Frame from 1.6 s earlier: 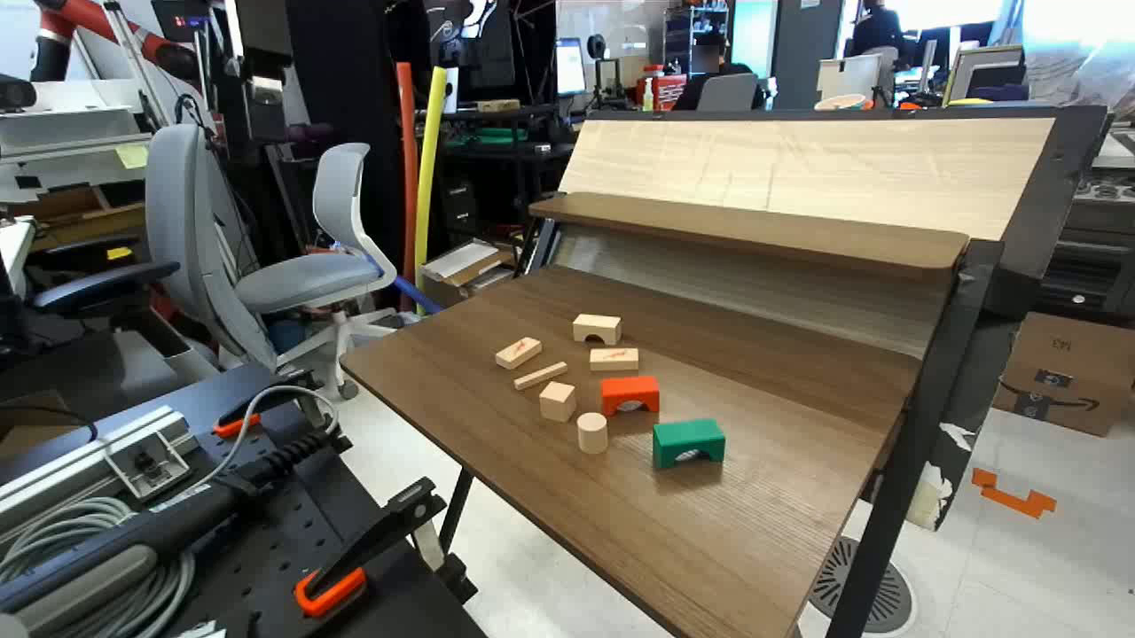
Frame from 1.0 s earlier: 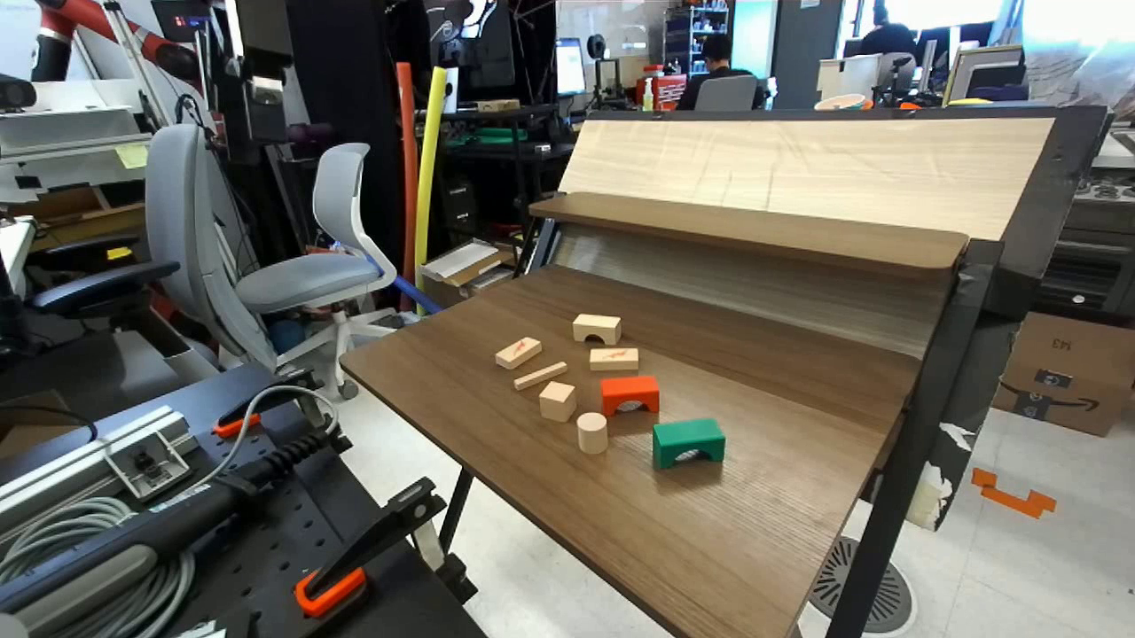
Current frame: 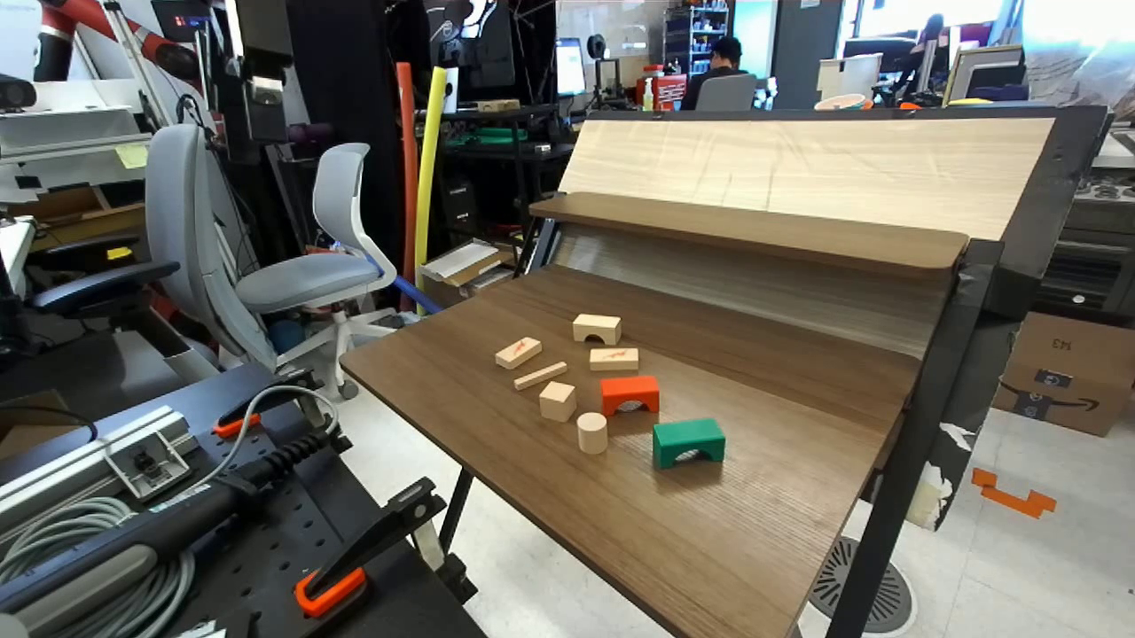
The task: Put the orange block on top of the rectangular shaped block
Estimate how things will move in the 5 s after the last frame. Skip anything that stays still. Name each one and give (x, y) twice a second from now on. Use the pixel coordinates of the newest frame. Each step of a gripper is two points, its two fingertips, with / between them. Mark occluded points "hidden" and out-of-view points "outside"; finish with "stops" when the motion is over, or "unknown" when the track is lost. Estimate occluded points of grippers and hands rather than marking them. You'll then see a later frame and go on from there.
gripper: (272, 137)/(249, 157) (315, 158)/(302, 164) (456, 208)/(427, 201) (568, 200)/(520, 202) (592, 188)/(545, 190) (592, 189)/(545, 190) (599, 200)/(560, 192) (625, 232)/(599, 216) (637, 310)/(629, 281) (649, 368)/(644, 333) (646, 392)/(644, 353)

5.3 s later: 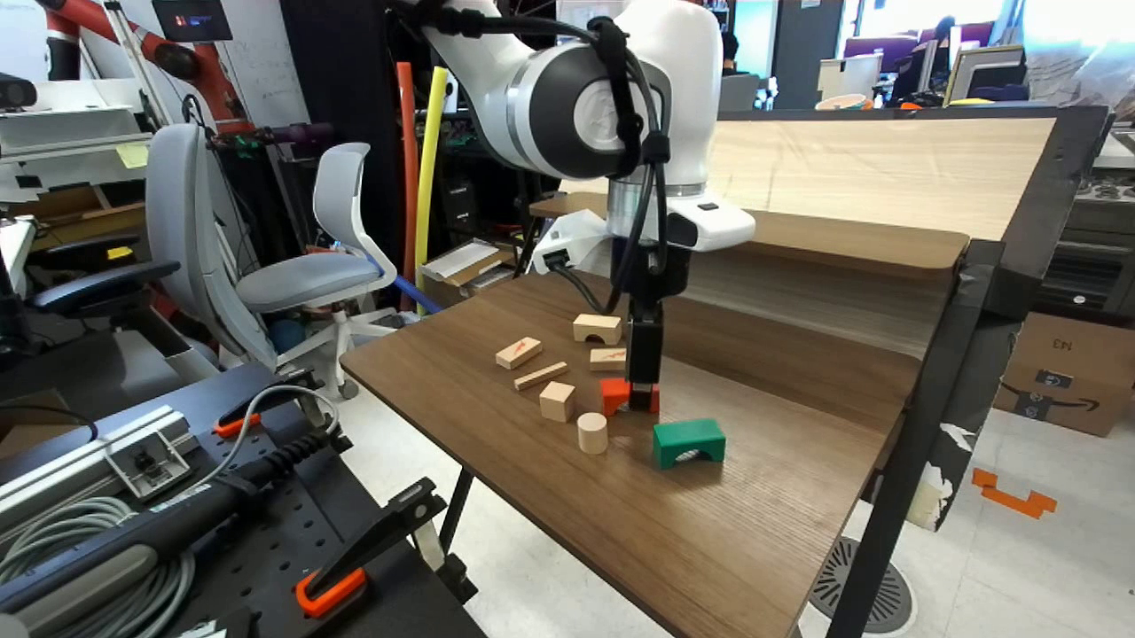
orange arch block: (630, 395) (630, 395) (628, 388) (617, 352) (594, 306) (589, 283) (595, 288) (600, 297) stops
gripper: (637, 408)/(636, 367) (634, 417)/(630, 381) (633, 410)/(630, 394) (622, 364)/(621, 350) (593, 313)/(597, 301) (587, 290)/(593, 279) (596, 298)/(603, 287) (601, 308)/(608, 297) (601, 314)/(608, 303) stops

